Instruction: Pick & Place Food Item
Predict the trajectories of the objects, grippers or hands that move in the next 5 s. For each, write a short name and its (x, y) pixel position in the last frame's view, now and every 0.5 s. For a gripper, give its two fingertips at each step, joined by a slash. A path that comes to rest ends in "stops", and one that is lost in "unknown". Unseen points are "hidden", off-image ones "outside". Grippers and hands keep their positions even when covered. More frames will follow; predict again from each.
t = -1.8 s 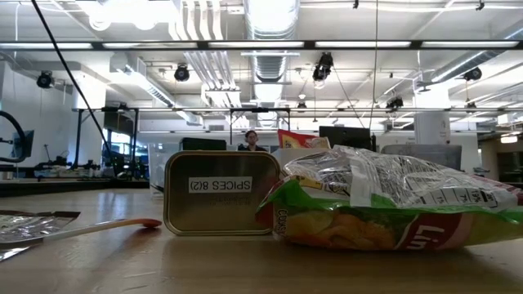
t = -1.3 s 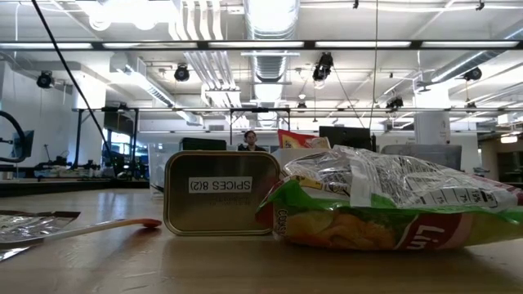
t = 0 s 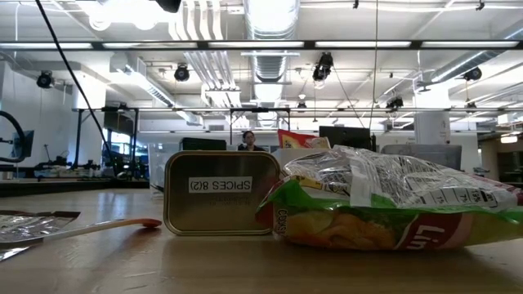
small glass spice jar: hidden hidden hidden hidden hidden hidden hidden hidden (248, 5) (308, 40) (343, 88)
robot's right gripper: outside outside outside outside outside outside outside outside outside (306, 32)/(317, 39) (359, 100)/(371, 101)

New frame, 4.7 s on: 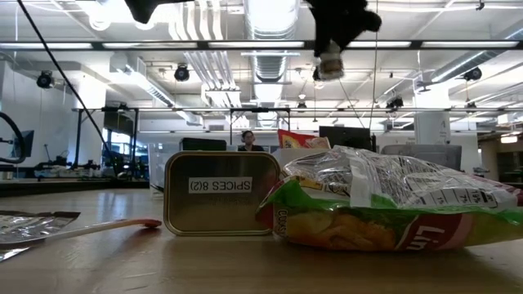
small glass spice jar: (330, 61) (352, 105) (374, 150) (375, 156) hidden hidden hidden hidden hidden hidden hidden
robot's left gripper: outside outside outside outside outside outside outside (180, 6)/outside (180, 9)/outside stops
robot's right gripper: (320, 58)/(330, 62) (355, 122)/(367, 125) (363, 151)/(376, 154) (360, 155)/(373, 157) (359, 170)/(373, 172) (357, 173)/(374, 174) (355, 173)/(382, 174) (358, 138)/(384, 146) (375, 109)/(397, 132) (375, 98)/(396, 126) (422, 90)/(437, 126)

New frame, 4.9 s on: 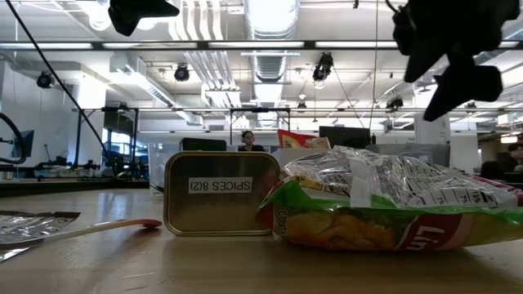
green and silver snack bag: (391, 202) (391, 202) (391, 202) (391, 202) (391, 202) (392, 202) (397, 194) (394, 194) (376, 180) (339, 122) (312, 89)
gold spice tin: (222, 193) (222, 193) (222, 193) (222, 193) (222, 193) (222, 193) (222, 193) (214, 193) (202, 194) (198, 194) (198, 194)
robot's right gripper: (408, 86)/(427, 121) (456, 118)/(430, 148) (384, 120)/(371, 130) (400, 145)/(387, 157) (396, 162)/(387, 192) (395, 175)/(386, 212) (387, 185)/(383, 200) (381, 186)/(381, 187) (376, 145)/(375, 146) (347, 69)/(347, 69) (320, 40)/(320, 40)

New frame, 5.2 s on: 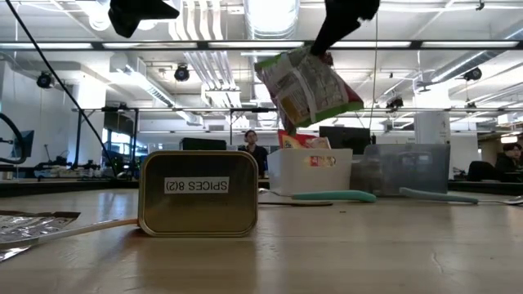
green and silver snack bag: (306, 88) (302, 110) (301, 128) (307, 139) (304, 154) stops
robot's left gripper: (178, 14)/outside (178, 15)/outside (177, 16)/outside (179, 13)/outside (178, 15)/outside (178, 15)/outside (178, 15)/outside (178, 23)/(175, 0) stops
robot's right gripper: (314, 53)/(315, 53) (309, 75)/(309, 75) (308, 102)/(308, 101) (320, 112)/(320, 112) (319, 138)/(319, 138) (318, 132)/(320, 132) (315, 118)/(323, 118) (375, 111)/(383, 115) (453, 154)/(451, 152) (484, 198)/(480, 192) (478, 207)/(478, 202)

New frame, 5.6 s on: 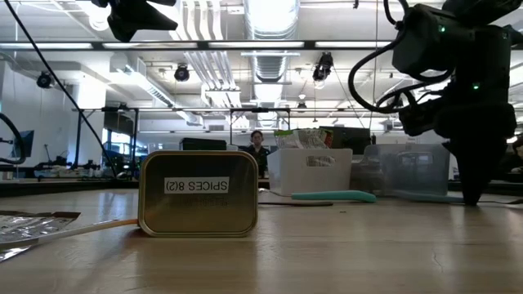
grey-handled fork: (456, 199) (424, 162) (379, 150) (315, 174) (263, 194) stops
robot's left gripper: (177, 26)/(174, 4) (177, 26)/(174, 4) (204, 46)/(202, 10) (203, 73)/(201, 18) (191, 83)/(185, 17) (193, 101)/(179, 60) (222, 114)/(208, 95) (249, 155)/(236, 155) (261, 153)/(253, 153) (269, 180)/(258, 185) (266, 202)/(255, 210)
robot's right gripper: (473, 207)/(473, 206) (462, 182)/(462, 182) (375, 121)/(374, 121) (309, 90)/(309, 90) (315, 93)/(315, 92) (350, 151)/(349, 149) (349, 83)/(350, 84) (362, 23)/(362, 29) (363, 22)/(362, 27) stops

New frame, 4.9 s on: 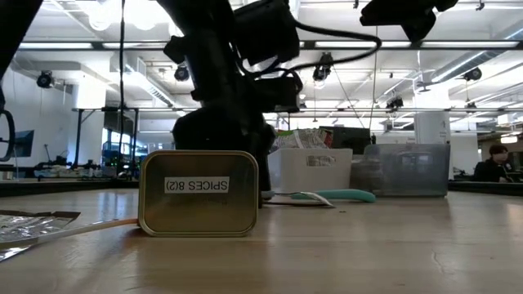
grey-handled fork: (263, 194) (263, 194) (262, 194) (260, 195) (260, 195) (260, 195) (271, 153) (253, 87) (215, 109) hidden hidden
robot's left gripper: (266, 199)/(256, 207) (262, 204)/(256, 207) (257, 196)/(252, 194) (259, 196)/(253, 195) (258, 198)/(252, 198) (256, 197)/(255, 197) (267, 157)/(267, 157) (261, 80)/(261, 79) (219, 104)/(220, 103) (199, 147)/(199, 147) (192, 153)/(193, 152)

